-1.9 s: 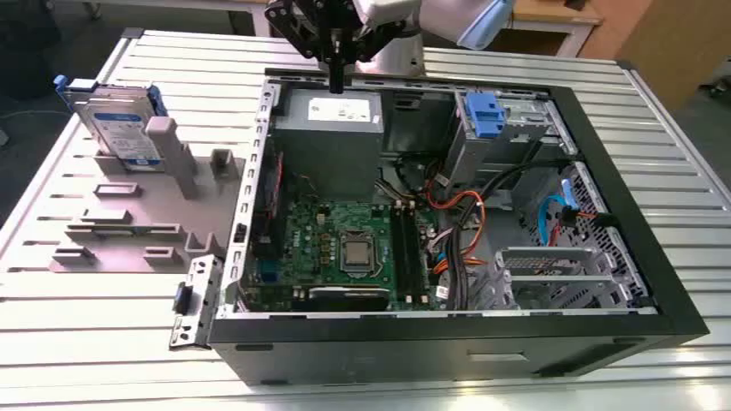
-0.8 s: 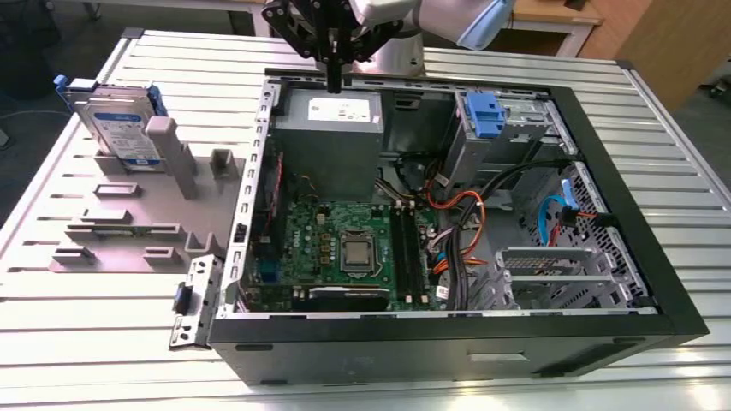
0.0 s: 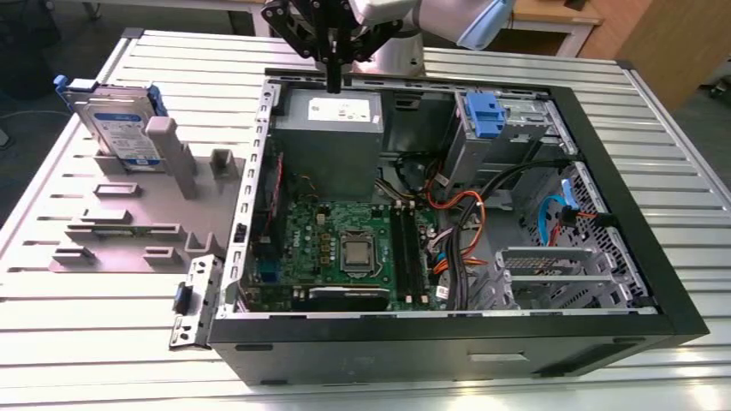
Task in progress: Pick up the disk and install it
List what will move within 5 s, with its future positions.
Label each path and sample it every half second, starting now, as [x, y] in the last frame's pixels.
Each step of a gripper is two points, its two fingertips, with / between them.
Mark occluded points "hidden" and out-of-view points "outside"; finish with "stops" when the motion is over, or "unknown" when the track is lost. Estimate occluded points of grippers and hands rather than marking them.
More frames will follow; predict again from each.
gripper: [338, 89]/[337, 89] [336, 89]/[335, 89] [329, 89]/[328, 89] [324, 88]/[324, 88] [323, 86]/[323, 86] [322, 86]/[321, 86] [320, 86]/[320, 86] [319, 86]/[319, 86] stops

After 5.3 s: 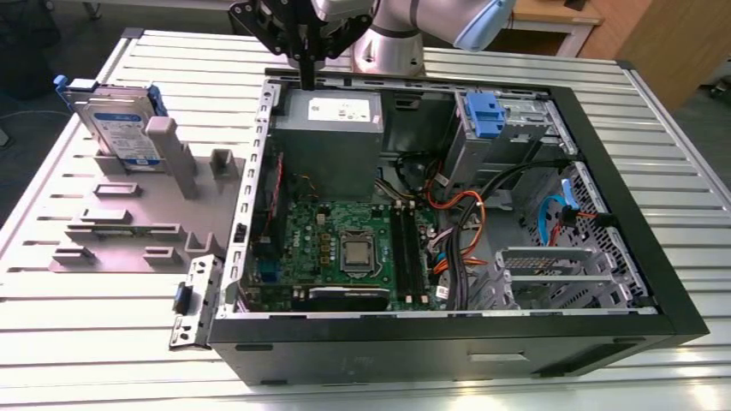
gripper: [313, 86]/[313, 86] [311, 86]/[310, 86] [309, 86]/[309, 86] [308, 86]/[308, 86] [306, 86]/[306, 86] [304, 85]/[303, 85] [303, 85]/[303, 85] [301, 85]/[300, 85] [297, 85]/[297, 85] stops

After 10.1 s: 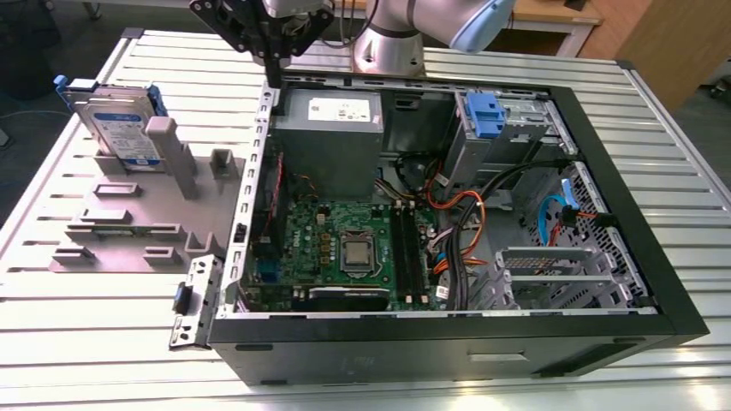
gripper: [281, 84]/[281, 84] [277, 84]/[277, 84] [275, 84]/[275, 84] [274, 84]/[273, 84] [272, 84]/[272, 84] [271, 84]/[270, 84] [270, 84]/[269, 84] stops

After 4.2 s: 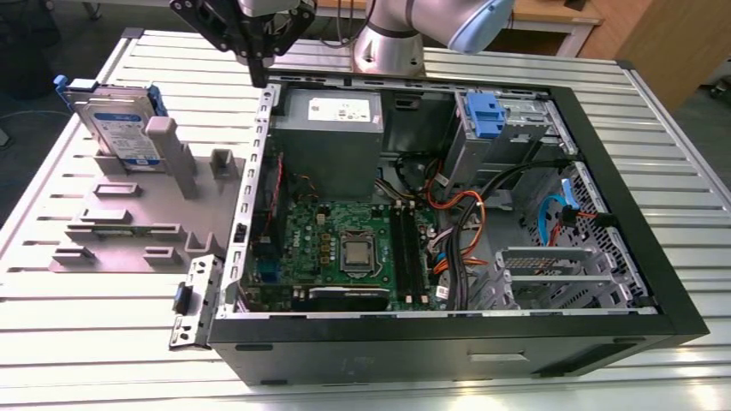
gripper: [266, 83]/[265, 83] [265, 83]/[265, 83] [264, 83]/[264, 83] [263, 83]/[262, 83] [261, 83]/[261, 83] [261, 83]/[261, 83] [257, 82]/[257, 82] [247, 81]/[246, 81] [238, 80]/[238, 80] [233, 80]/[233, 80] [230, 80]/[229, 80]

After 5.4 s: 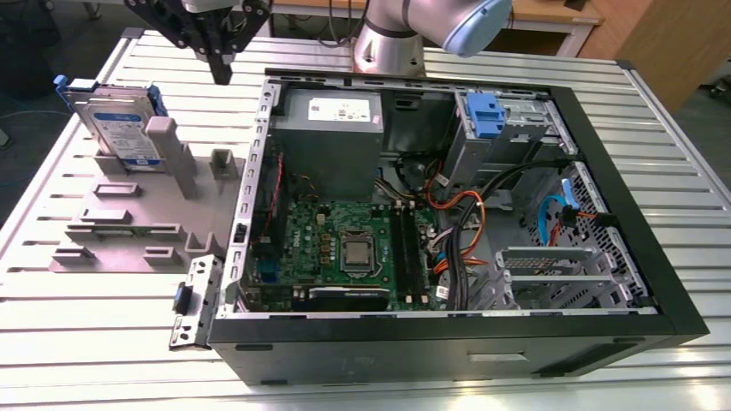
gripper: [229, 80]/[228, 80] [228, 80]/[227, 80] [225, 80]/[225, 80] [221, 80]/[221, 80] [217, 79]/[217, 79] [214, 79]/[213, 79] stops

